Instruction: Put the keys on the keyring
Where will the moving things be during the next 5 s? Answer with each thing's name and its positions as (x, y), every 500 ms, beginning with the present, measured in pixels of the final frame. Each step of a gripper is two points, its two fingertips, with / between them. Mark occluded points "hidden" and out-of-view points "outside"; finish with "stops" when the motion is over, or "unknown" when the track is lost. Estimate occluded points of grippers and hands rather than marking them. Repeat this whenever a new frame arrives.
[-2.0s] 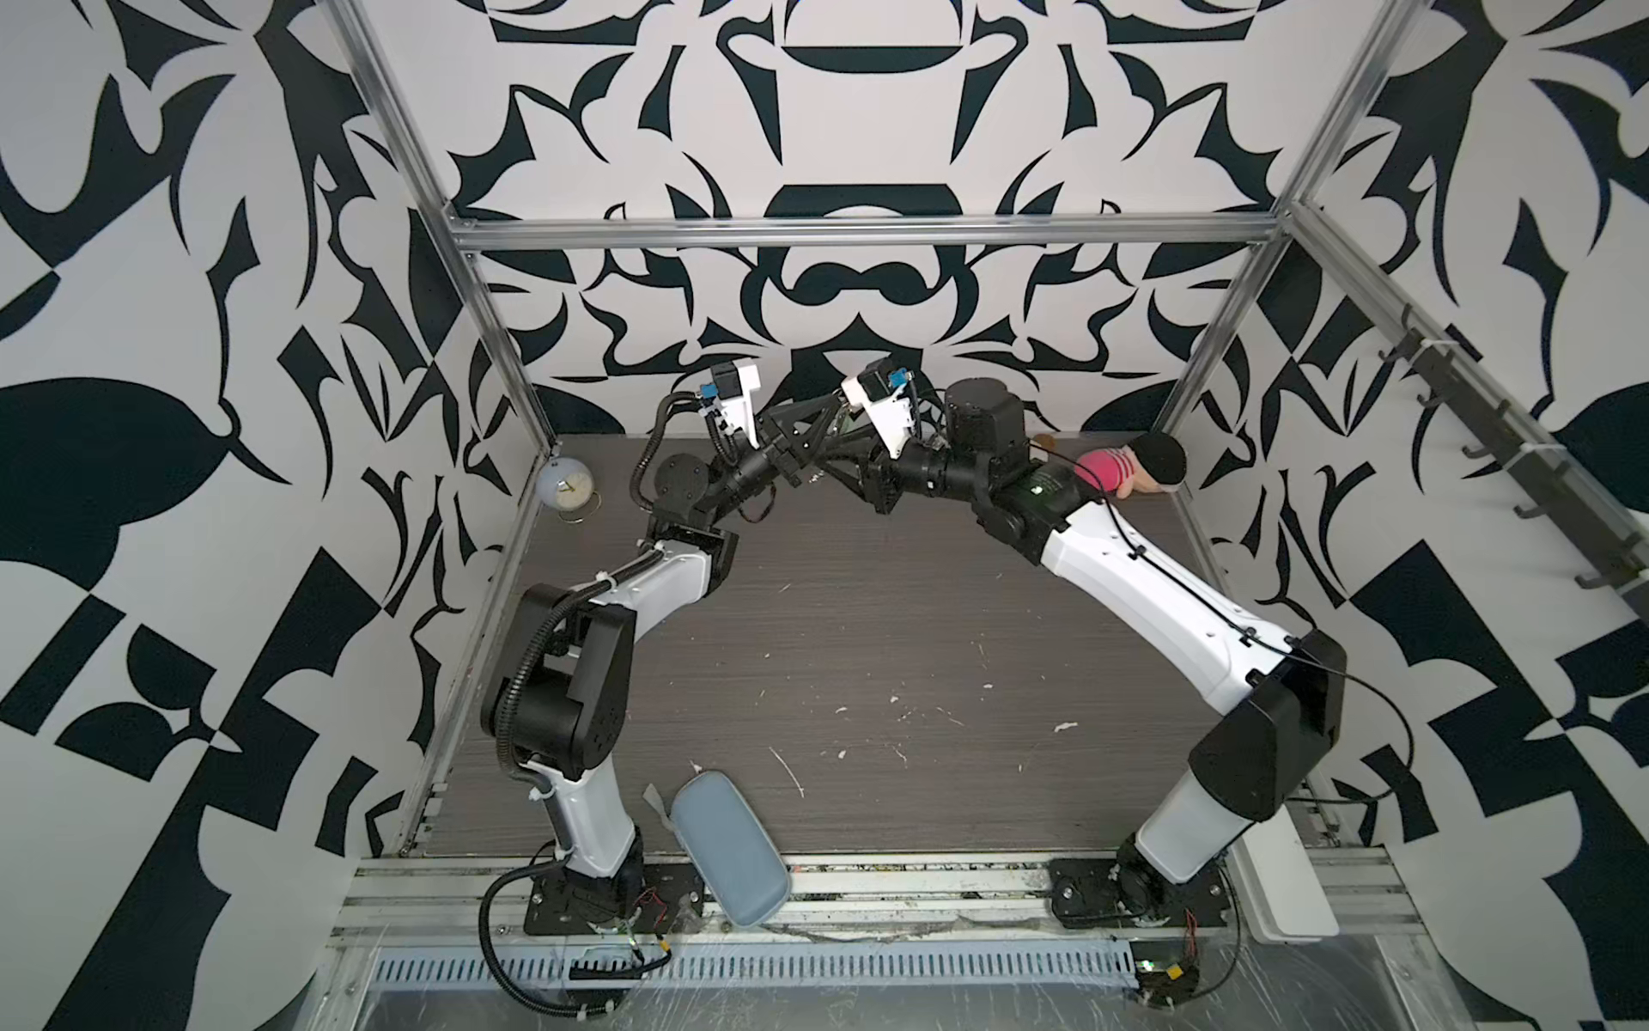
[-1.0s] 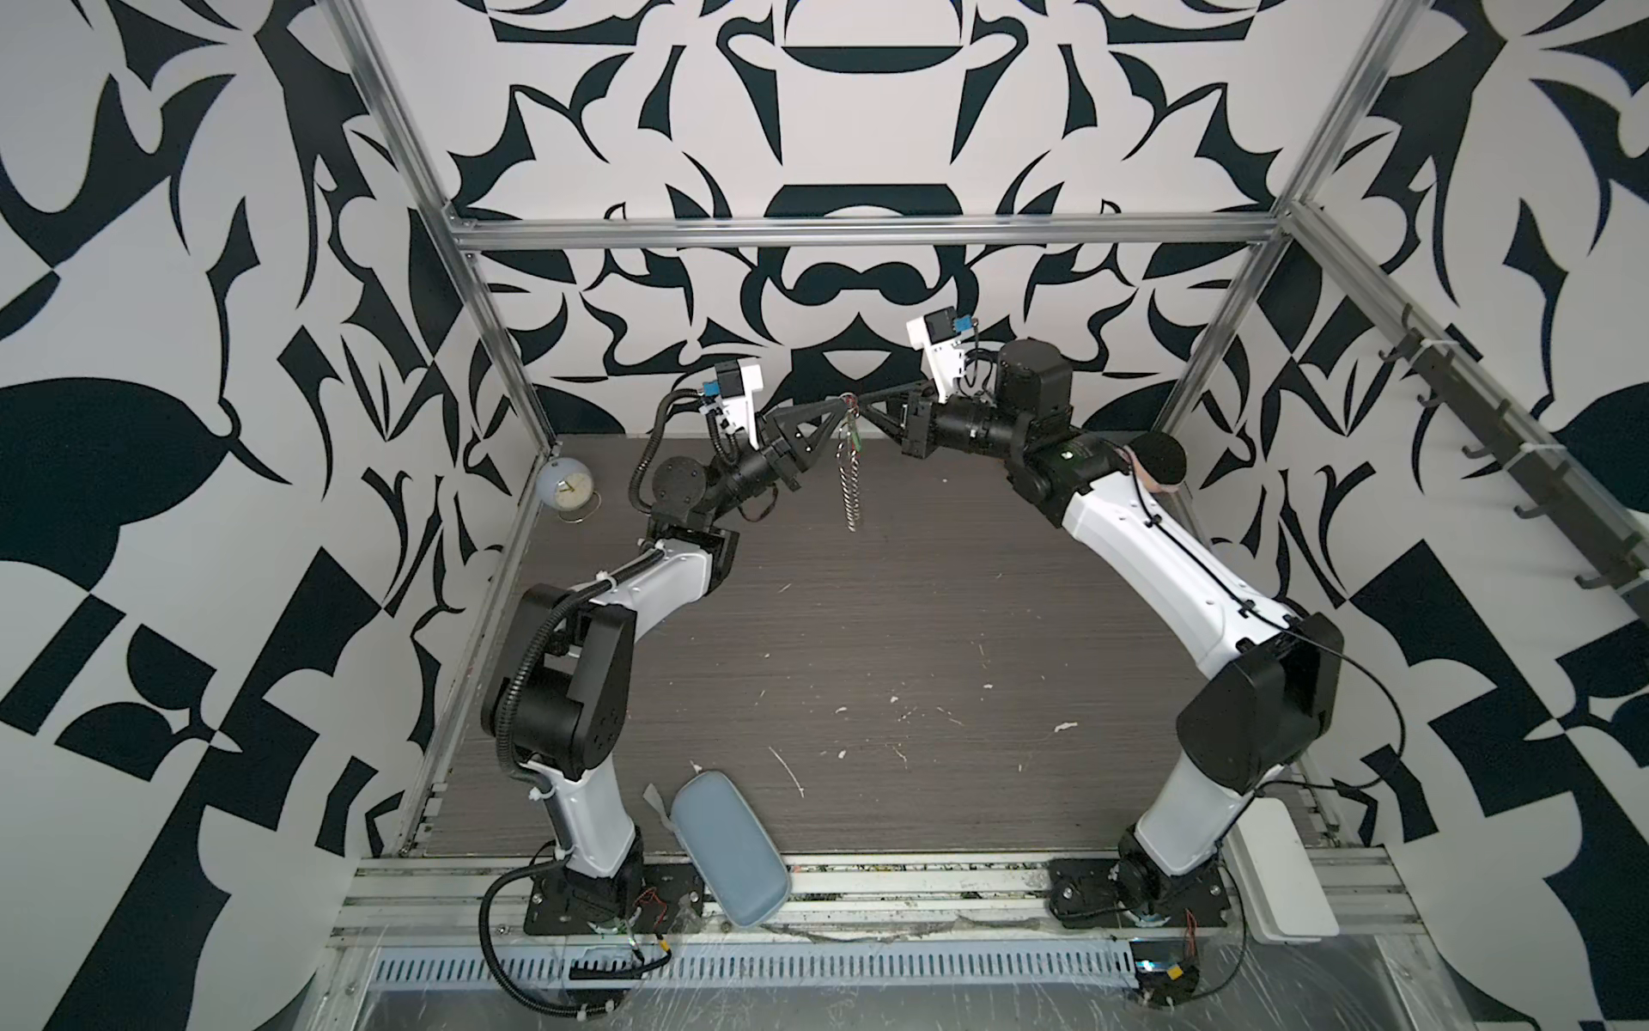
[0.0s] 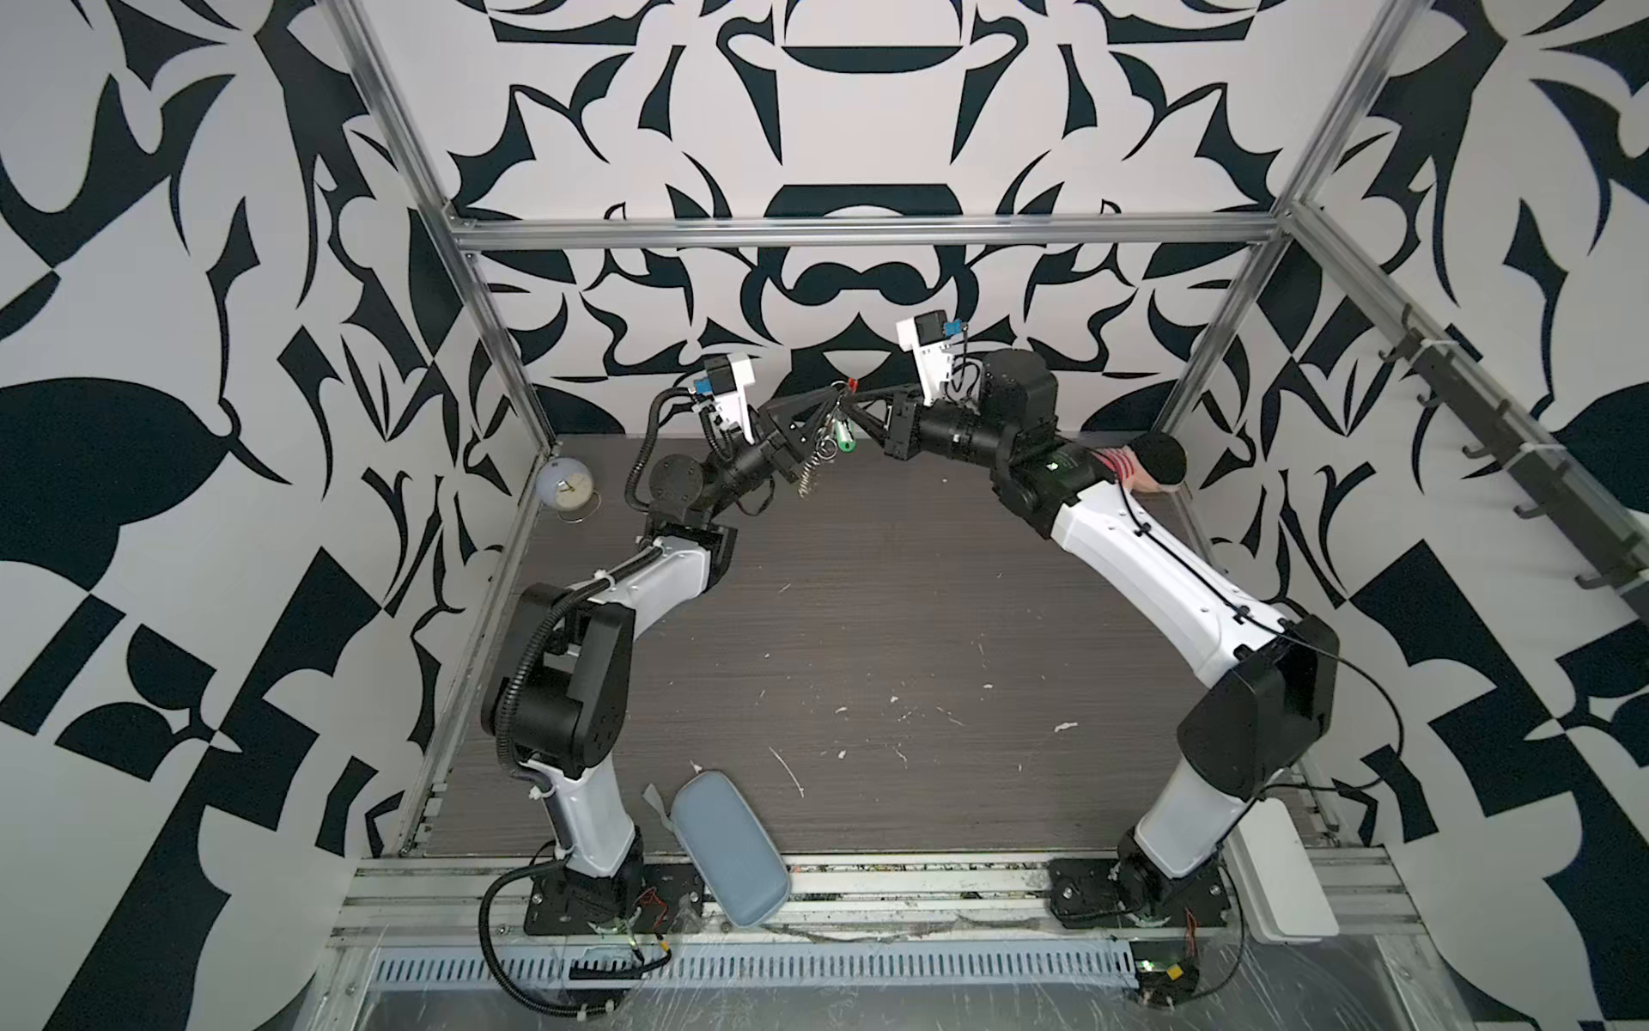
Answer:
metal keyring with red handle: (824, 436) (824, 429) (842, 437) (850, 458) (848, 451) (848, 441) (849, 467) (850, 492) (852, 500) (842, 506) (837, 491)
key with green tag: (842, 433) (838, 431) (857, 428) (856, 423) (856, 420) (850, 420) (850, 439) (850, 459) (852, 471) (848, 475) (850, 462)
left gripper: (835, 389)/(840, 397) (833, 385)/(838, 392) (837, 389)/(842, 396) (848, 394)/(851, 401) (850, 394)/(853, 402) (842, 394)/(845, 402) (842, 413)/(844, 421) (842, 431)/(843, 441) (842, 443)/(842, 452) (842, 446)/(842, 454) (841, 431)/(841, 439)
right gripper: (845, 397)/(845, 407) (843, 397)/(843, 407) (851, 401)/(851, 414) (855, 373)/(855, 384) (853, 384)/(858, 394) (853, 392)/(856, 405) (852, 411)/(853, 422) (851, 430)/(851, 439) stops

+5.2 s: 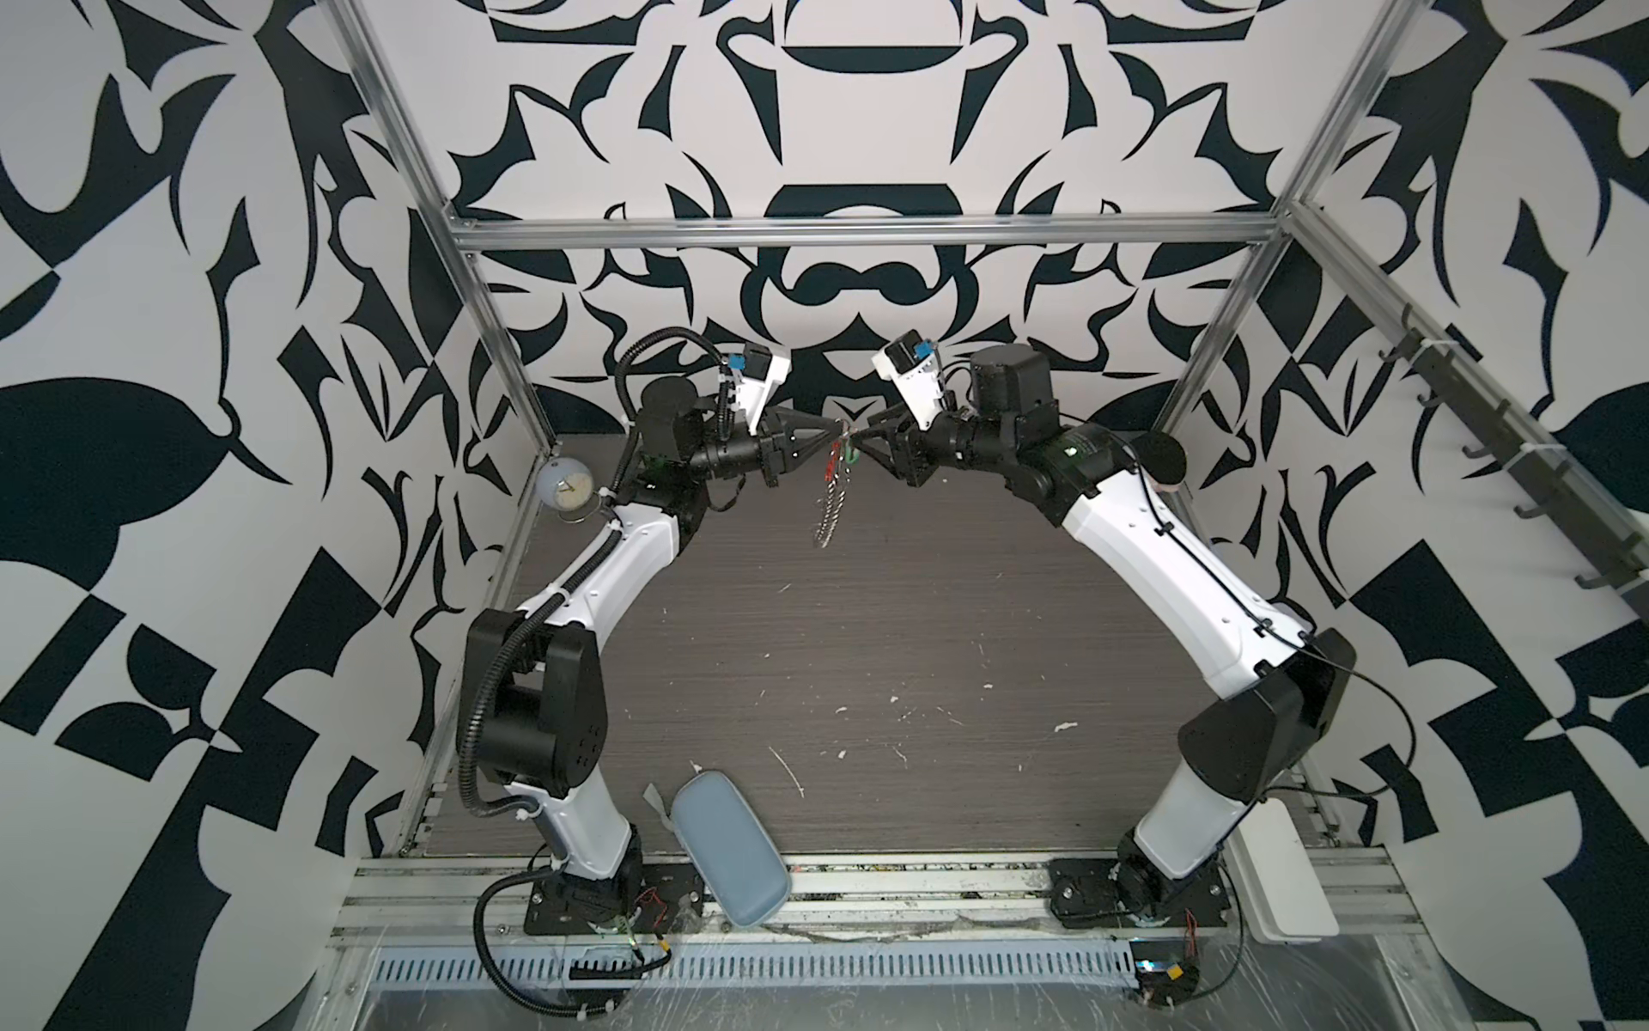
metal keyring with red handle: (835, 485) (849, 442) (831, 421) (812, 423) (818, 449) (795, 451) (853, 448) (861, 446) (849, 454) (844, 458) (839, 465)
key with green tag: (850, 456) (853, 433) hidden hidden (842, 417) (830, 414) (842, 430) stops
left gripper: (840, 425)/(840, 433) (840, 418)/(840, 426) (834, 388)/(839, 396) (818, 382)/(822, 392) (827, 387)/(830, 397) (831, 390)/(833, 397) (845, 397)/(848, 405) (845, 400)/(848, 407) stops
right gripper: (850, 433)/(853, 441) (842, 427)/(842, 435) (824, 426)/(824, 436) (821, 428)/(822, 438) (868, 379)/(870, 390) (828, 420)/(828, 430) (889, 371)/(889, 381) (853, 387)/(856, 397) (849, 388)/(853, 401) stops

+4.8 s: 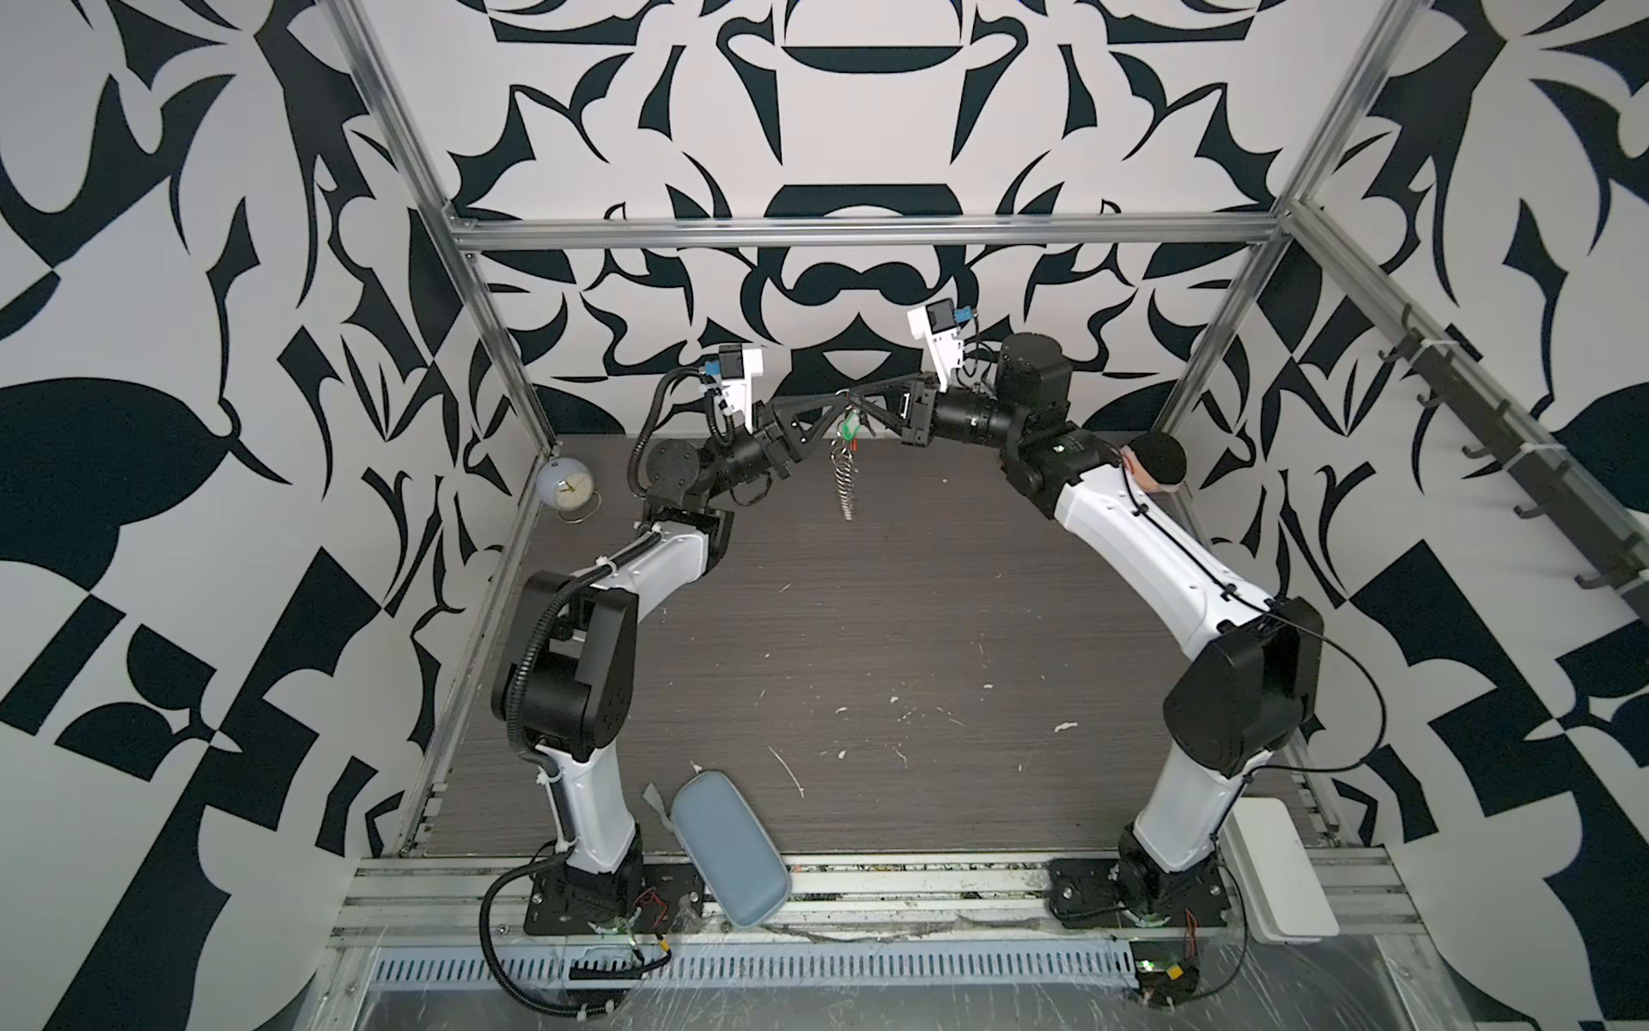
metal keyring with red handle: (842, 459) (835, 474) (853, 485) (856, 495) (848, 502) (840, 505) (839, 501) (834, 485) (823, 461) (824, 455) (808, 439)
key with green tag: (850, 428) (853, 441) (868, 459) (866, 464) (858, 473) (856, 478) (856, 477) (852, 467) (844, 448) (843, 440) (828, 440)
left gripper: (840, 402)/(842, 410) (827, 405)/(827, 415) (812, 430)/(817, 443) (814, 425)/(824, 446) (829, 444)/(832, 457) (835, 451)/(835, 461) (837, 449)/(837, 458) (838, 439)/(838, 447) (831, 418)/(832, 427) (821, 407)/(823, 417) (823, 401)/(826, 411)
right gripper: (848, 392)/(856, 405) (850, 412)/(850, 423) (858, 428)/(861, 436) (853, 433)/(853, 441) (844, 444)/(845, 452) (840, 448)/(842, 456) (853, 433)/(854, 441) (864, 413)/(865, 421) (851, 414)/(853, 422) (840, 423)/(842, 433) (825, 440)/(825, 448)

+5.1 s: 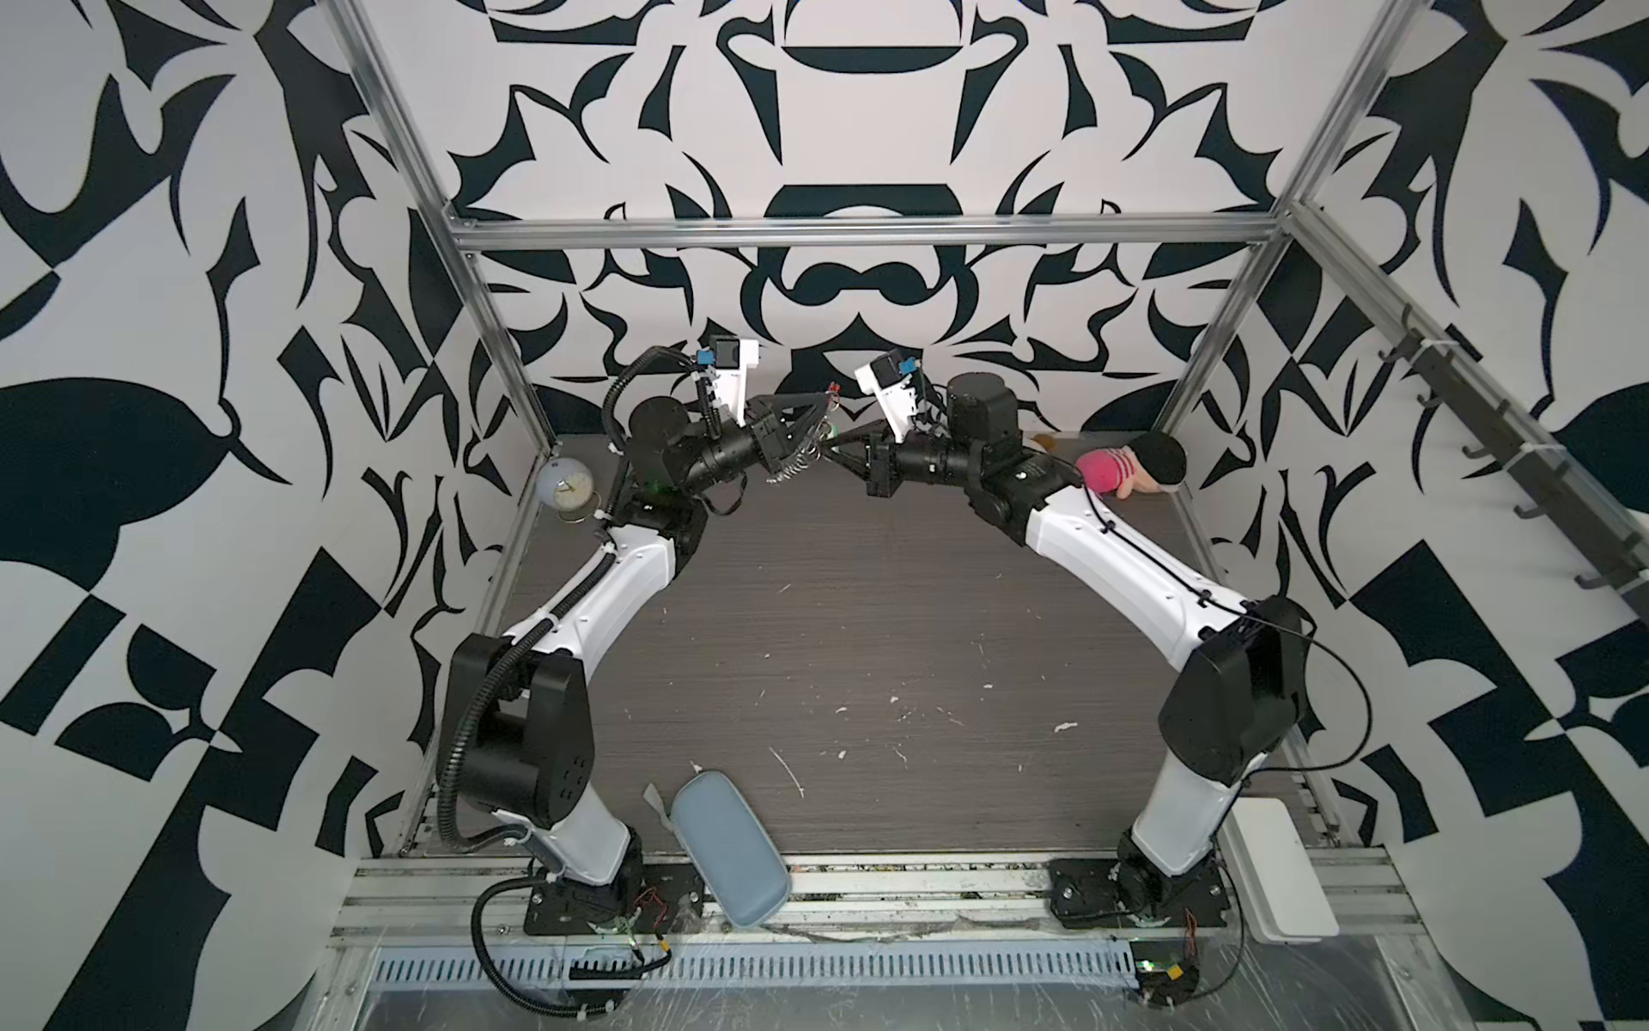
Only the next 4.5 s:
metal keyring with red handle: (804, 436) (830, 456) (841, 464) (841, 477) (872, 525) (886, 557) (860, 584) stops
key with green tag: (824, 441) (840, 443) (849, 439) (824, 433) hidden hidden hidden (848, 616) stops
left gripper: (824, 400)/(827, 410) (835, 405)/(837, 415) (833, 407)/(835, 418) (834, 420)/(836, 430) (878, 482)/(879, 492) (887, 546)/(891, 557) (853, 586)/(858, 603) (789, 530)/(792, 555) (610, 541)/(645, 541) (575, 561)/(618, 561)
right gripper: (822, 443)/(822, 451) (835, 446)/(837, 454) (856, 444)/(859, 454) (887, 461)/(890, 475) (956, 515)/(960, 523) (959, 534)/(962, 544) (965, 540)/(970, 545) (1047, 528)/(1069, 526) (1069, 547)/(1109, 547) (1064, 569)/(1110, 569)

